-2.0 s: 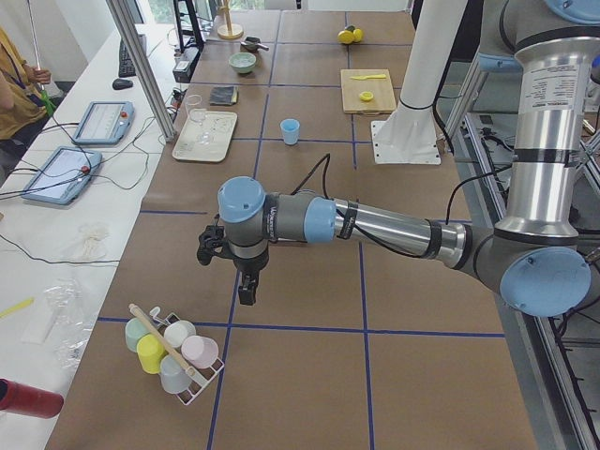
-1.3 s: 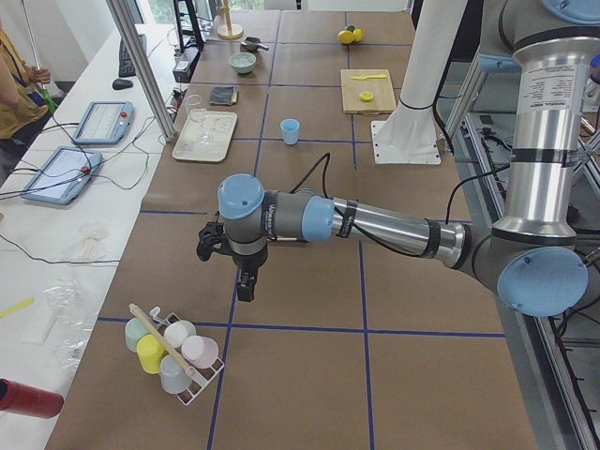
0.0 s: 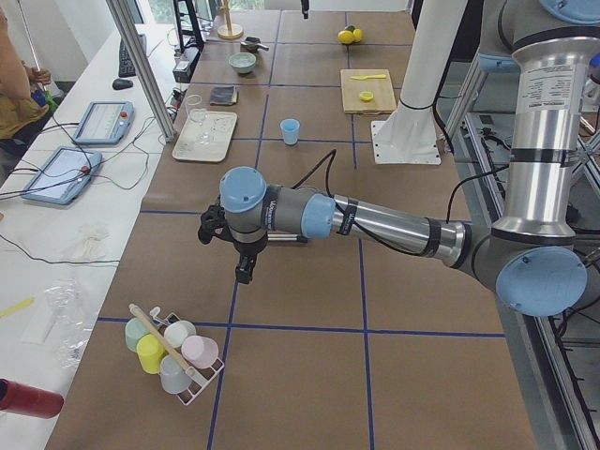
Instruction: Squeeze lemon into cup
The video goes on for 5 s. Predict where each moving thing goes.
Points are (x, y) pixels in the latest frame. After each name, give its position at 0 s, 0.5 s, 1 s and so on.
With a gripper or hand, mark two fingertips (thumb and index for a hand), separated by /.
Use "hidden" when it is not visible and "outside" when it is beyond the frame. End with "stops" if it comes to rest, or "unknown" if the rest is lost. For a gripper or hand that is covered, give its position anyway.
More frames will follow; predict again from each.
seated person's left hand (image left): outside outside outside outside (81, 85)/(86, 89) (98, 82)/(106, 85) (116, 78)/(126, 81) (123, 77)/(133, 81) stops
robot's left gripper: (248, 279)/(259, 248) (240, 270)/(254, 240) (237, 265)/(253, 237) (239, 266)/(256, 237) (243, 263)/(259, 234) (243, 262)/(259, 233) (244, 261)/(260, 233) (246, 260)/(262, 232) (246, 259)/(262, 230) (249, 257)/(265, 228) (253, 256)/(269, 227)
robot's right gripper: (305, 20)/(303, 15) (311, 37)/(310, 31) (328, 66)/(329, 59) (353, 84)/(356, 76) (367, 92)/(371, 83) (369, 101)/(375, 92) (366, 103)/(372, 92) (363, 103)/(369, 93) (362, 103)/(369, 93) (363, 101)/(367, 94) (364, 96)/(366, 93)

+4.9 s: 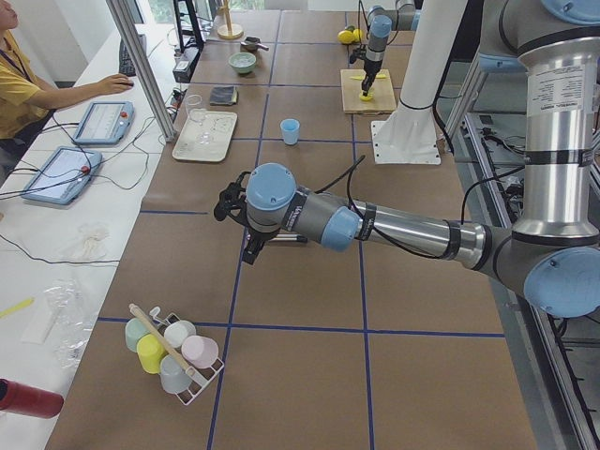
lemon slice: (366, 93) (366, 92) (365, 90) (365, 87) (361, 86) (346, 87) (327, 91) (305, 97) (290, 104) (293, 110) (296, 116)
seated person's left hand (image left): (124, 78)/(134, 83) (123, 78)/(133, 83) (107, 81)/(117, 86) (80, 86)/(89, 90) (59, 91)/(68, 94) (57, 95)/(66, 98) (56, 96)/(65, 99) stops
seated person's right hand (image right): outside outside outside outside (53, 77)/(60, 78) (20, 38)/(20, 32) (5, 20)/(2, 10) (5, 19)/(1, 9) (5, 18)/(2, 8) (7, 19)/(4, 9) (8, 21)/(6, 10)
robot's right gripper: (364, 97)/(367, 93) (364, 95)/(366, 92) (364, 94)/(366, 92) (362, 92)/(364, 90) (363, 90)/(365, 88) (351, 93)/(352, 91) (325, 93)/(327, 92) (298, 102)/(300, 101) (283, 111)/(287, 110) (286, 119)/(291, 116) (291, 123)/(297, 119)

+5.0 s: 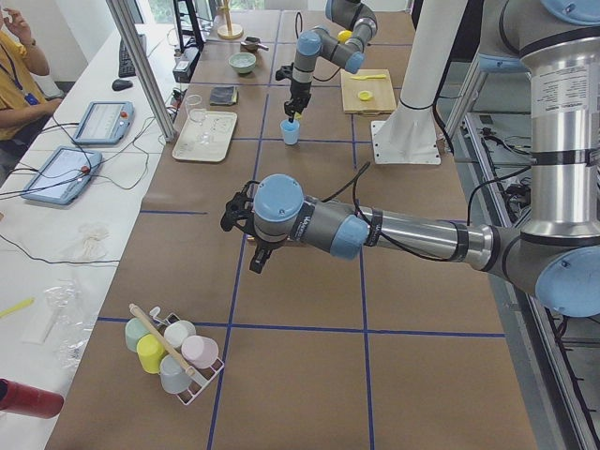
seated person's left hand (image left): (55, 100)/(63, 102) (53, 104)/(60, 105) (51, 107)/(58, 109) (51, 107)/(58, 109) (51, 107)/(58, 109) (50, 109)/(57, 110) (48, 111)/(55, 113) (46, 114)/(54, 115) stops
seated person's right hand (image right): (8, 21)/(7, 10) (12, 23)/(11, 13) (16, 25)/(15, 16) (16, 26)/(16, 17) (16, 27)/(17, 18) (28, 43)/(30, 38) (44, 66)/(48, 65) (61, 89)/(66, 93) (64, 93)/(70, 97) stops
robot's left gripper: (259, 264)/(274, 234) (259, 263)/(274, 233) (259, 263)/(274, 233) (259, 263)/(274, 233) (259, 264)/(274, 233) (252, 271)/(269, 242) (240, 285)/(258, 256) (240, 292)/(258, 263) (242, 287)/(256, 258) (251, 256)/(257, 229) (259, 238)/(263, 215)
robot's right gripper: (291, 123)/(297, 120) (288, 126)/(295, 122) (285, 127)/(293, 123) (284, 126)/(295, 120) (282, 115)/(296, 108) (289, 82)/(299, 76) (294, 65)/(300, 56) (295, 48)/(298, 38) (297, 29)/(298, 20) (301, 25)/(301, 16) (303, 25)/(303, 17)

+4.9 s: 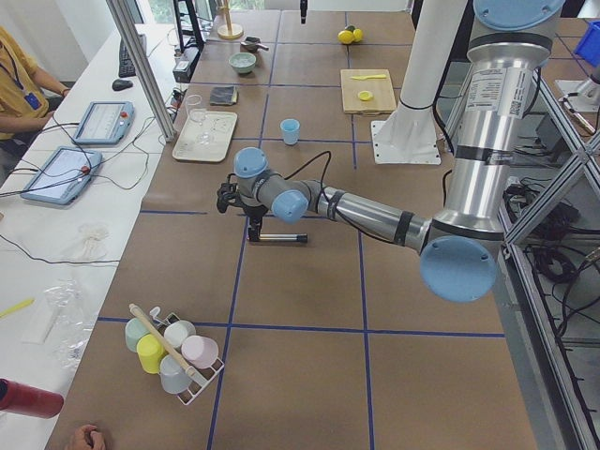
steel muddler with black tip: (277, 238) (277, 238) (277, 238) (277, 238) (277, 238) (277, 238) (277, 239) (277, 237) (276, 221) (275, 175) (274, 128)
seated person's right hand (image right): (65, 92)/(70, 97) (65, 92)/(70, 97) (65, 92)/(70, 97) (65, 92)/(70, 97) (65, 92)/(70, 97) (65, 92)/(70, 97) (65, 92)/(70, 97) (64, 92)/(70, 97) (60, 94)/(63, 101) (42, 72)/(42, 75) (23, 50)/(21, 48)
robot's left gripper: (256, 240)/(261, 216) (263, 239)/(266, 219) (267, 244)/(270, 226) (267, 246)/(269, 231) (266, 245)/(268, 235) (266, 244)/(268, 235) (266, 245)/(268, 235) (266, 244)/(268, 237) (265, 228)/(266, 222) (262, 188)/(264, 181) (254, 138)/(257, 132)

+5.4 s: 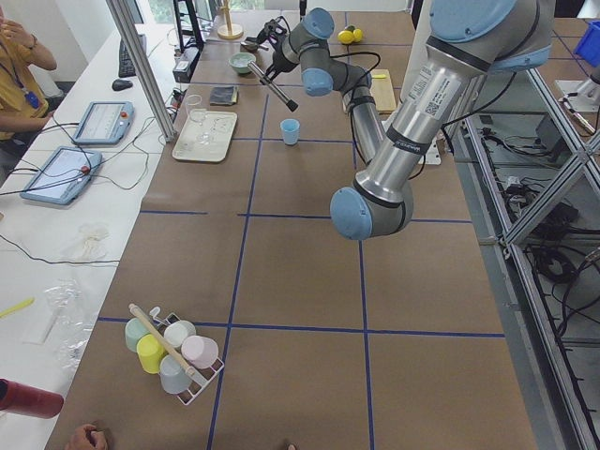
steel muddler with black tip: (273, 86) (277, 92) (282, 97) (283, 99) (284, 101) (284, 103) (284, 107) (283, 112) (284, 109) (286, 85) (282, 71)
seated person's right hand (image right): (7, 30)/(2, 23) (7, 30)/(2, 23) (7, 30)/(2, 23) (17, 42)/(16, 39) (32, 59)/(37, 62) (45, 75)/(56, 82) (48, 81)/(58, 88) (51, 87)/(60, 94) (54, 91)/(62, 98) stops
robot's left gripper: (260, 88)/(264, 83) (266, 70)/(271, 64) (271, 86)/(275, 81) (280, 98)/(283, 93) (278, 95)/(281, 90) (278, 98)/(281, 93) (277, 102)/(280, 98) (277, 110)/(279, 106) (277, 110)/(279, 106) (280, 89)/(283, 85) (281, 59)/(285, 55)

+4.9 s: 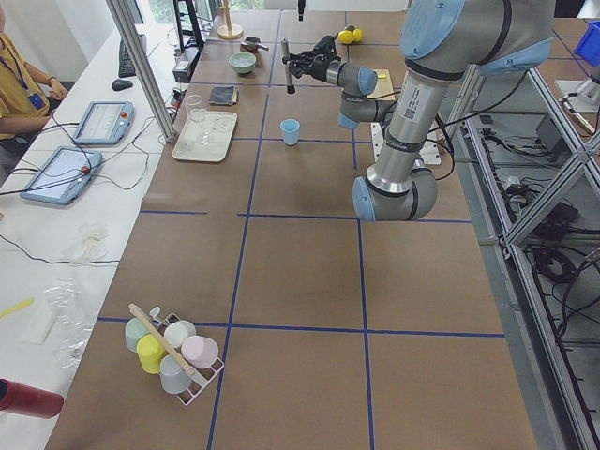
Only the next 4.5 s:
steel muddler with black tip: (288, 67) (266, 86) (245, 105) (231, 142) (238, 178) (260, 207) (283, 237) (287, 239) (290, 241) (292, 242)
robot's left gripper: (283, 62)/(287, 58) (269, 61)/(273, 58) (241, 89)/(245, 85) (213, 133)/(219, 130) (234, 203)/(238, 197) (267, 224)/(269, 218) (274, 244)/(275, 237) (276, 244)/(277, 237) (280, 246)/(282, 240) (281, 247)/(282, 241)

